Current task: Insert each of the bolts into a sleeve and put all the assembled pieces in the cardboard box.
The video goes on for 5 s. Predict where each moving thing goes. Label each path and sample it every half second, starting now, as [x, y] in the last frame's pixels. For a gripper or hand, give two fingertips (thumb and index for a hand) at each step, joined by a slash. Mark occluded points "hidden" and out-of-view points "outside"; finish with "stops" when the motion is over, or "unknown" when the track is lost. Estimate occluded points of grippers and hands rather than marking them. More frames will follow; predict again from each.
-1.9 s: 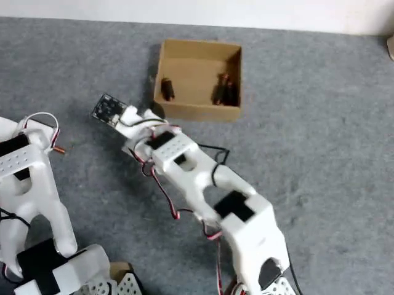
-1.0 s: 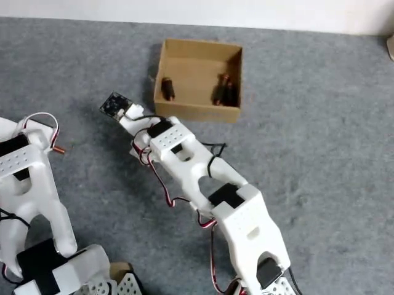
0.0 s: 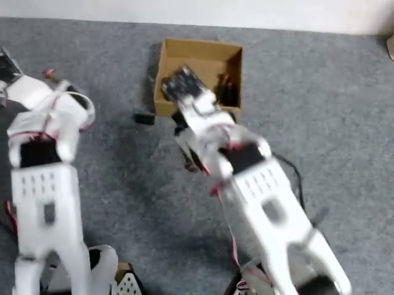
copper bolt: [60, 85] [125, 107] [185, 138] [183, 129] [179, 131] [181, 135] [190, 149] [206, 153] [209, 155] [209, 147] [209, 139]
black sleeve: [180, 119] [190, 157] [196, 162] [196, 162] [193, 162] [197, 160] [202, 162] [208, 157] [209, 155] [209, 148] [209, 140]
left gripper: [55, 88]/[65, 81] [121, 106]/[135, 101] [182, 136]/[195, 138] [179, 127]/[195, 128] [174, 130]/[187, 130] [177, 134]/[190, 132] [185, 146]/[199, 144] [169, 143]/[203, 145] [153, 145]/[198, 143] [129, 143]/[169, 143] [105, 141]/[139, 143]
right gripper: [175, 129]/[187, 117] [184, 163]/[198, 151] [189, 168]/[199, 153] [188, 168]/[199, 154] [186, 170]/[199, 155] [189, 167]/[203, 152] [196, 170]/[207, 154] [200, 162]/[214, 149] [200, 159]/[215, 146] [200, 151]/[215, 140] [201, 143]/[215, 133]

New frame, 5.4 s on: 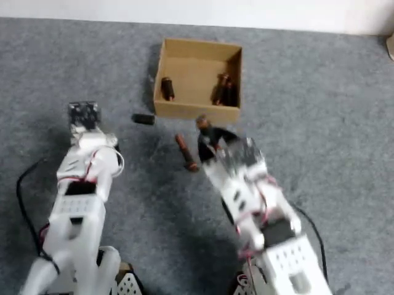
copper bolt: [209, 133] [216, 93] [220, 71] [218, 75] [217, 79] stops
black sleeve: [209, 135] hidden hidden hidden [212, 76] stops
left gripper: [86, 139]/[116, 143] [84, 139]/[113, 141] [96, 142]/[122, 146] [128, 150]/[146, 161] [156, 158]/[165, 175] [165, 164]/[166, 185] [181, 156]/[175, 180] [196, 143]/[186, 166] [194, 147]/[182, 165] [193, 148]/[181, 157] [193, 148]/[185, 152]
right gripper: [201, 137]/[215, 128] [209, 98]/[222, 91] [217, 75]/[230, 70] [224, 75]/[242, 71] [236, 75]/[258, 72] [270, 73]/[294, 74] [295, 74]/[320, 77] [302, 76]/[326, 80] [303, 76]/[328, 80] [309, 77]/[333, 81] [315, 77]/[339, 82]

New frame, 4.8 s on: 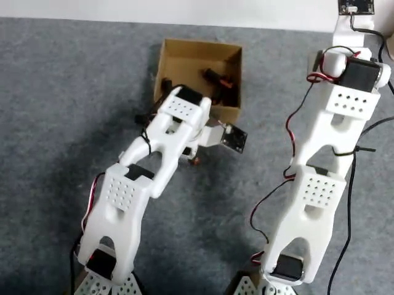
copper bolt: [190, 148] [190, 150] hidden hidden [77, 107] [61, 148] [57, 149] [47, 160] [27, 165] stops
left gripper: [193, 147]/[185, 152] [193, 149]/[185, 153] [194, 122]/[193, 128] [137, 94]/[148, 98] [72, 106]/[89, 107] [54, 144]/[71, 145] [50, 146]/[64, 146] [41, 159]/[52, 156] [22, 166]/[32, 161] stops
right gripper: [315, 77]/[339, 82] [315, 77]/[339, 82] [317, 75]/[342, 80] [302, 48]/[340, 51] [265, 33]/[334, 25] [237, 103]/[315, 76] [194, 171]/[245, 129] [145, 177]/[175, 132] [123, 153]/[145, 113] [123, 130]/[146, 91] [127, 120]/[150, 83]

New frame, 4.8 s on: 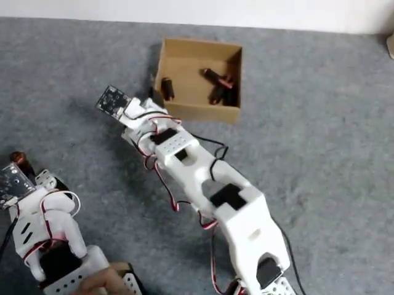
right gripper: [127, 126]/[151, 88] [126, 111]/[148, 76] [135, 114]/[154, 97] [137, 116]/[153, 101] [132, 116]/[148, 101] [125, 118]/[141, 102] [118, 126]/[134, 109] [125, 126]/[139, 111] [129, 133]/[143, 119] [135, 125]/[151, 111] [136, 117]/[153, 103]
hand on the left: [111, 293]/[126, 291] [126, 288]/[113, 272] [129, 294]/[114, 292] outside outside outside outside outside outside outside outside

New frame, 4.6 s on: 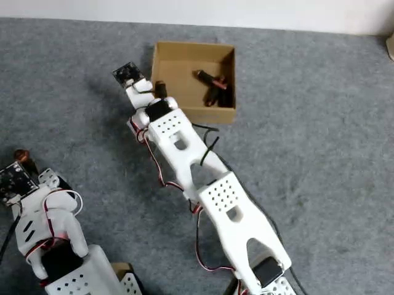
copper bolt: [28, 165] [30, 164] [32, 162] [34, 162] [33, 162] [33, 162] [39, 160] [60, 154] hidden hidden hidden
left gripper: [23, 165]/[33, 160] [25, 164]/[36, 159] [28, 162]/[38, 158] [29, 162]/[40, 157] [29, 162]/[40, 157] [28, 162]/[39, 157] [33, 160]/[45, 156] [56, 155]/[67, 154] [67, 170]/[77, 170] [74, 183]/[84, 183] [76, 186]/[86, 186]
right gripper: [137, 123]/[152, 109] [136, 115]/[154, 101] [135, 108]/[155, 93] [132, 105]/[155, 91] [125, 111]/[151, 96] [120, 116]/[148, 101] [125, 111]/[151, 95] [156, 82]/[187, 65] [225, 77]/[267, 64] [273, 147]/[313, 143] [283, 150]/[317, 149]

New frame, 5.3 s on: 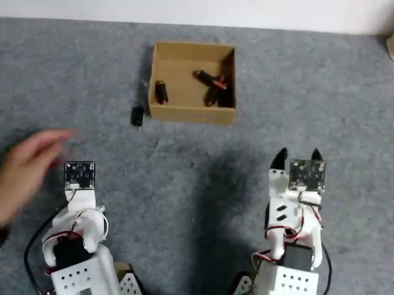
copper bolt: hidden hidden hidden hidden hidden hidden hidden hidden hidden [39, 155] [53, 155]
black sleeve: [137, 117] [137, 117] [150, 140] [163, 163] [173, 182] stops
left gripper: [76, 186]/[86, 186] [76, 186]/[86, 186] [76, 186]/[86, 186] [76, 186]/[86, 186] [76, 186]/[86, 186] [76, 186]/[86, 186] [76, 186]/[86, 186] [86, 185]/[95, 186] [80, 180]/[90, 180] [48, 161]/[61, 160] [47, 155]/[60, 154]
hand on the left: [60, 147]/[75, 133] [111, 119]/[127, 107] [112, 123]/[134, 114] [114, 128]/[141, 120] [92, 137]/[122, 131] [37, 255]/[39, 242] outside outside outside outside outside

